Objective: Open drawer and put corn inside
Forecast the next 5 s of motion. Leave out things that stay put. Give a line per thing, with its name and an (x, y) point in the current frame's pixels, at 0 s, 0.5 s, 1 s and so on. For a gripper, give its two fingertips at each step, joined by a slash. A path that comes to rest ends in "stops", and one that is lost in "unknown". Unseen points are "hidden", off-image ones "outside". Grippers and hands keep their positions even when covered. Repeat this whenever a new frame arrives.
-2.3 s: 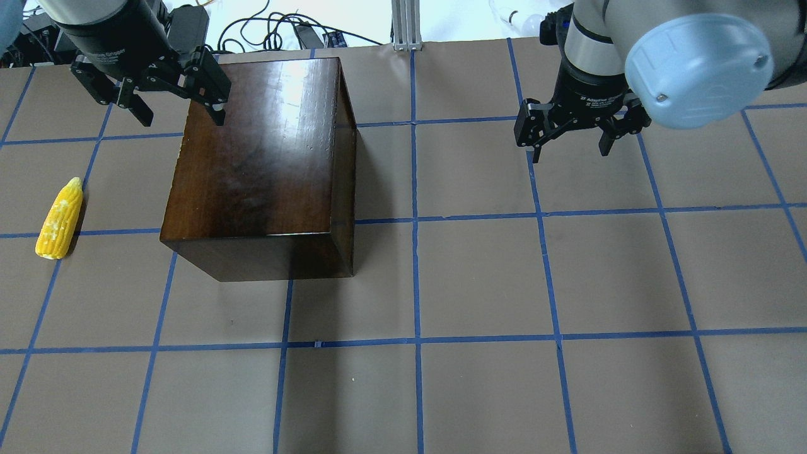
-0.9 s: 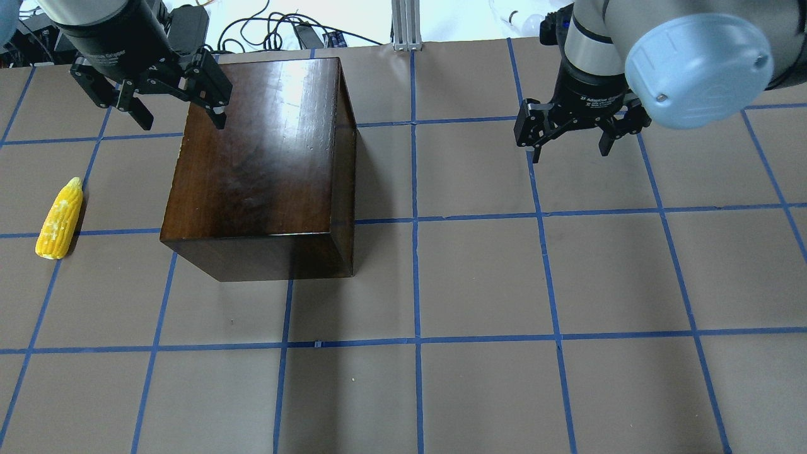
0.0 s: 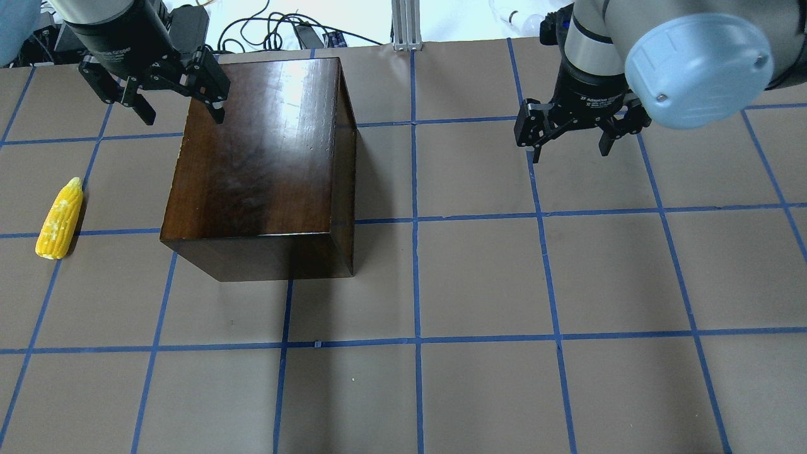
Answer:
robot's left gripper: (155, 120)/(218, 119) (119, 120)/(174, 119) (103, 138)/(151, 139) (116, 153)/(158, 150) (129, 156)/(169, 150) (135, 162)/(174, 156) (143, 165)/(181, 158) (152, 172)/(189, 164) stops

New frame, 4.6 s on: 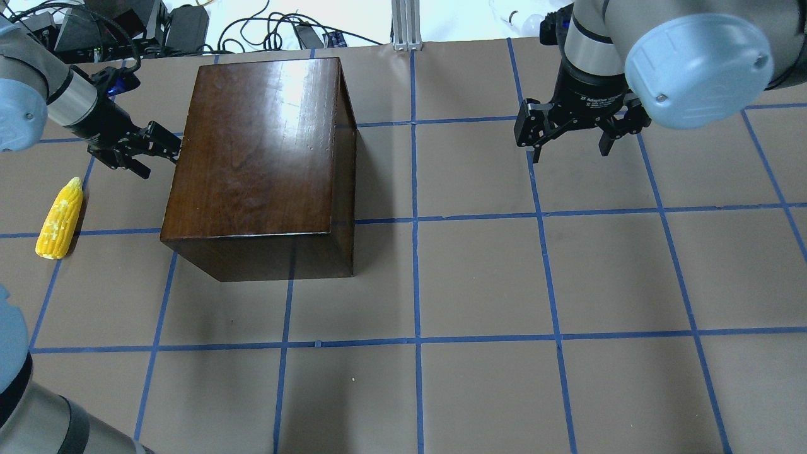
wooden drawer with pale interior: hidden hidden (233, 165) (222, 167) (211, 168) (203, 168) (195, 169) stops
robot's left gripper: (152, 175)/(188, 167) (150, 175)/(186, 167) (139, 174)/(175, 165) (127, 176)/(162, 167) (116, 178)/(151, 168) (101, 178)/(137, 168) (95, 178)/(131, 168) (87, 172)/(124, 162) (45, 176)/(88, 170) (27, 192)/(68, 191) (38, 216)/(76, 215)

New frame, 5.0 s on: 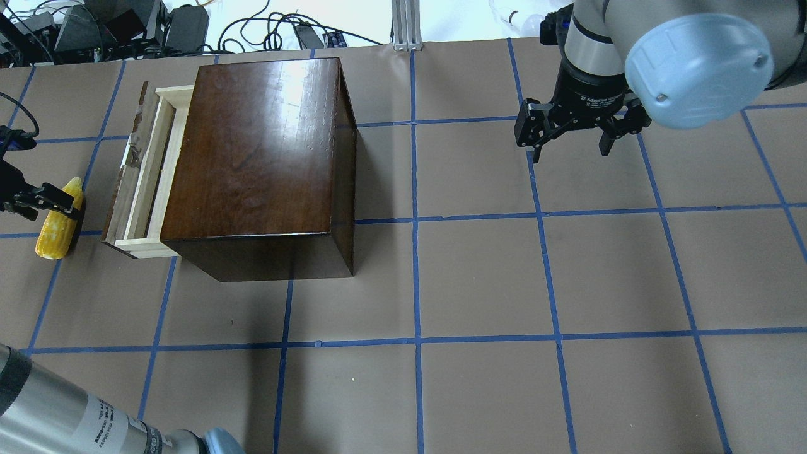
yellow corn cob: (59, 219) (59, 219) (61, 219) (52, 202) (34, 171) (34, 136) (76, 116) (115, 120) (137, 137) (143, 144) (154, 164)
robot's left gripper: (38, 217)/(77, 216) (48, 221)/(84, 221) (61, 224)/(79, 224) (53, 220)/(64, 220) (26, 189)/(39, 190) (28, 136)/(42, 138) (87, 116)/(101, 119) (115, 124)/(129, 125) (138, 144)/(152, 144) (144, 151)/(158, 151) (126, 146)/(162, 146)

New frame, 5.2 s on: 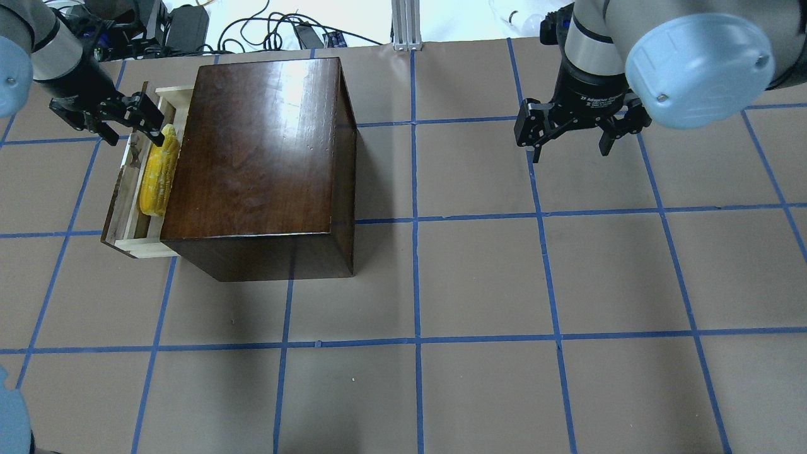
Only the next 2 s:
robot's left gripper: (119, 142)/(161, 142) (119, 131)/(165, 131) (171, 127)/(228, 126) (195, 144)/(258, 144) (193, 144)/(257, 144)

